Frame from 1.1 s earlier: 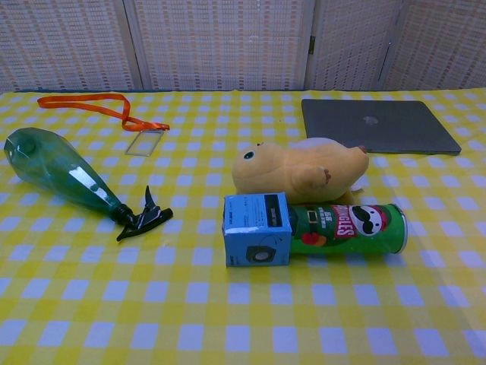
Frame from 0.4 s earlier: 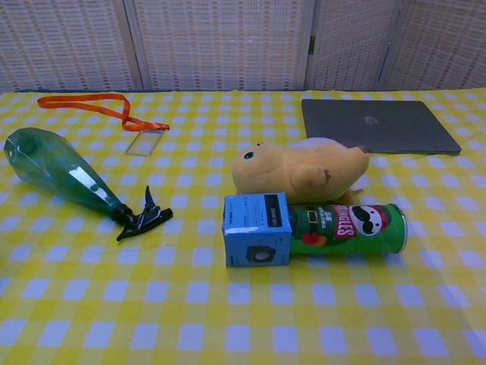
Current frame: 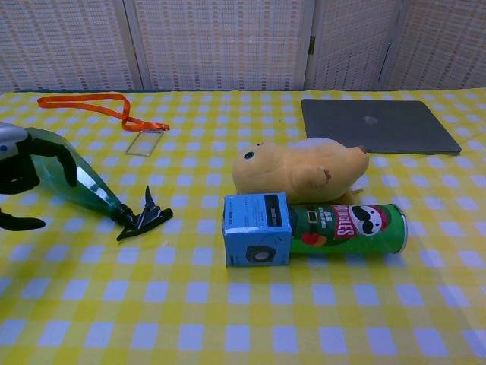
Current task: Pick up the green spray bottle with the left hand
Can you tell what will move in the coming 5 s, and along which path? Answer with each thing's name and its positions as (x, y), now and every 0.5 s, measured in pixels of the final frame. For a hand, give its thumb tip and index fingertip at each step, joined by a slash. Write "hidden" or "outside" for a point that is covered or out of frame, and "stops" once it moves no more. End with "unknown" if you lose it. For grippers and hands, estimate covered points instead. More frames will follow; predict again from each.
green spray bottle: (76, 181) (76, 181) (76, 181) (78, 174) (82, 122) (29, 88) (19, 130) (23, 138) (23, 140) (26, 136) (27, 134)
left robot hand: (44, 224)/(74, 185) (94, 210)/(124, 170) (94, 216)/(121, 180) (93, 205)/(106, 180) (84, 135)/(82, 88) outside outside outside outside (3, 107)/(5, 66) (2, 103)/(20, 74)

